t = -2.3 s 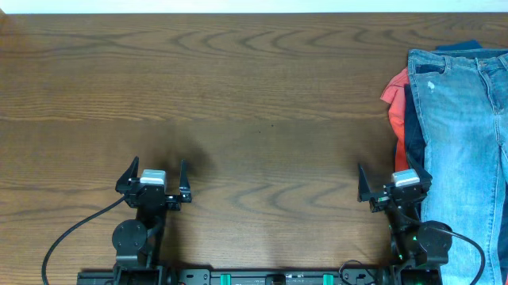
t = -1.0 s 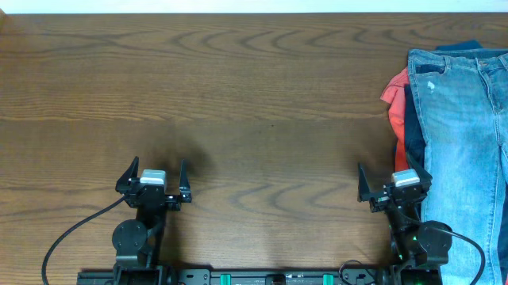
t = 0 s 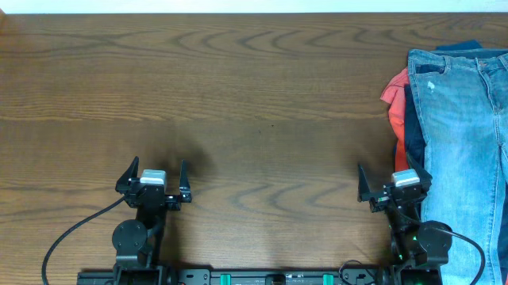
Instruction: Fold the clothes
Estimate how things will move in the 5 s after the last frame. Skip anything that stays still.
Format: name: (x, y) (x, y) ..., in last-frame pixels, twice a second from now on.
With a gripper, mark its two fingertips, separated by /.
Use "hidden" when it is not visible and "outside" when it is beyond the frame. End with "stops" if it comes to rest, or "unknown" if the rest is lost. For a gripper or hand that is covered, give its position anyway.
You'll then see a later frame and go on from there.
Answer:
robot's left gripper: (140, 159)/(182, 162) (140, 159)/(182, 162) (140, 159)/(182, 162) (140, 159)/(182, 162) (140, 159)/(182, 162) (140, 159)/(182, 162) (140, 159)/(182, 161) (141, 154)/(185, 158) (130, 150)/(177, 154) (125, 131)/(173, 132) (139, 131)/(183, 131)
robot's right gripper: (360, 163)/(404, 153) (360, 163)/(404, 153) (360, 163)/(404, 153) (360, 163)/(404, 153) (360, 163)/(404, 153) (360, 163)/(404, 153) (360, 163)/(404, 153) (360, 163)/(404, 153) (361, 160)/(405, 149) (356, 117)/(396, 115) (359, 74)/(397, 77)

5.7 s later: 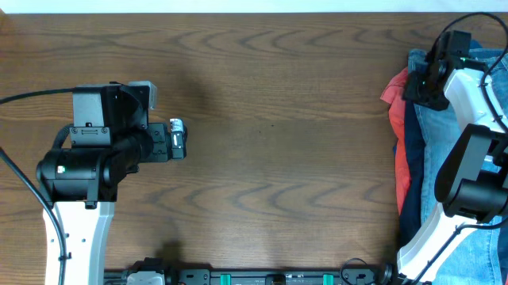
light blue jeans: (465, 165) (465, 165) (468, 165) (468, 165) (457, 145) (387, 134) (295, 139) (295, 139) (295, 139) (282, 141) (184, 146)
robot's left gripper: (141, 133)/(185, 131) (141, 134)/(185, 131) (141, 136)/(185, 133) (141, 136)/(185, 133) (137, 132)/(182, 128) (28, 131)/(84, 102) (4, 138)/(66, 105) (116, 94)/(149, 86) (134, 110)/(162, 104) (120, 125)/(122, 124) (21, 179)/(23, 175)
robot's right gripper: (408, 96)/(425, 101) (422, 111)/(429, 113) (445, 103)/(447, 104) (445, 97)/(448, 99) (474, 39)/(474, 39) (256, 9)/(264, 6) (200, 58)/(235, 37) (350, 21)/(395, 20) (385, 46)/(429, 52) (393, 44)/(438, 51) (384, 45)/(427, 50)

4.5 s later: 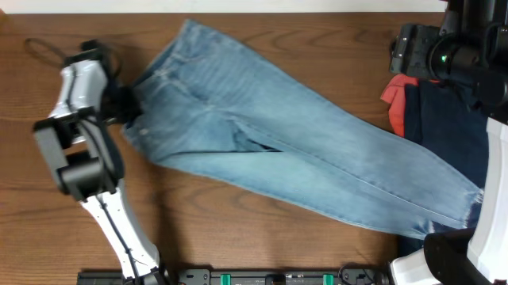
light blue jeans: (282, 141) (184, 146) (178, 147) (170, 147) (151, 146) (136, 144) (136, 144) (136, 143) (139, 131) (139, 131) (164, 132)
robot's left gripper: (120, 125)/(122, 124) (21, 179)/(23, 175) (42, 136)/(57, 123) (116, 129)/(117, 129) (99, 127)/(100, 126) (78, 129)/(84, 123) (64, 109)/(84, 96) (80, 133)/(103, 120) (81, 136)/(105, 123) stops
robot's right gripper: (393, 44)/(438, 51) (384, 45)/(427, 50) (364, 43)/(404, 45) (367, 43)/(404, 45) (367, 44)/(404, 46) (346, 80)/(375, 83) (318, 120)/(341, 122) (317, 116)/(317, 116) (336, 63)/(356, 70) (301, 126)/(317, 126) (324, 135)/(324, 135)

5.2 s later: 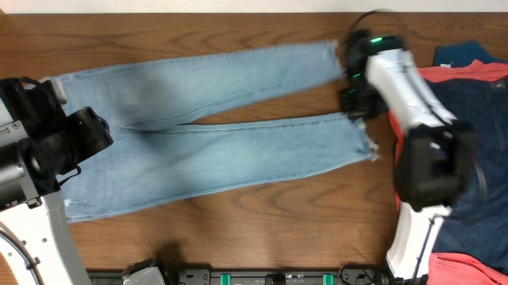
light blue jeans: (175, 132) (175, 132) (175, 131) (175, 131) (175, 131) (174, 132) (174, 132) (183, 134) (216, 145) (218, 131) (190, 135)
robot's left gripper: (82, 138)/(106, 124) (68, 174)/(92, 157) (35, 237)/(42, 215) (40, 234)/(45, 215) (33, 229)/(37, 214) (35, 220)/(36, 218) (39, 220)/(40, 218) (22, 223)/(22, 222) (2, 245)/(3, 243) (11, 243)/(12, 241) (21, 223)/(21, 222)
robot's right gripper: (356, 118)/(371, 117) (352, 102)/(375, 102) (340, 108)/(360, 109) (339, 107)/(360, 108) (350, 111)/(373, 115) (369, 136)/(387, 143) (360, 148)/(360, 148) (385, 119)/(385, 119) (424, 93)/(424, 93) (413, 62)/(413, 62) (360, 38)/(360, 38)

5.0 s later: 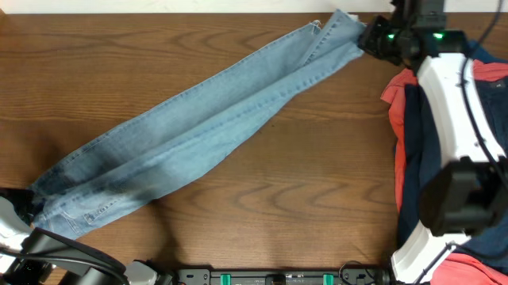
light blue jeans: (190, 135) (181, 133) stops
robot's left gripper: (21, 223)/(21, 222) (15, 209)/(16, 203) (16, 210)/(18, 204) (16, 211)/(18, 205) (16, 211)/(18, 205) (16, 211)/(18, 205) (16, 211)/(18, 205) (16, 212)/(18, 204) (19, 204)/(22, 194) (21, 201)/(25, 191) (24, 204)/(29, 193)
robot's right gripper: (360, 38)/(360, 38) (341, 38)/(341, 38) (338, 48)/(338, 48) (323, 35)/(337, 44) (321, 54)/(341, 57) (317, 55)/(317, 55) (326, 30)/(326, 30) (327, 34)/(327, 34) (283, 39)/(310, 53) (325, 40)/(349, 49) (306, 42)/(318, 45)

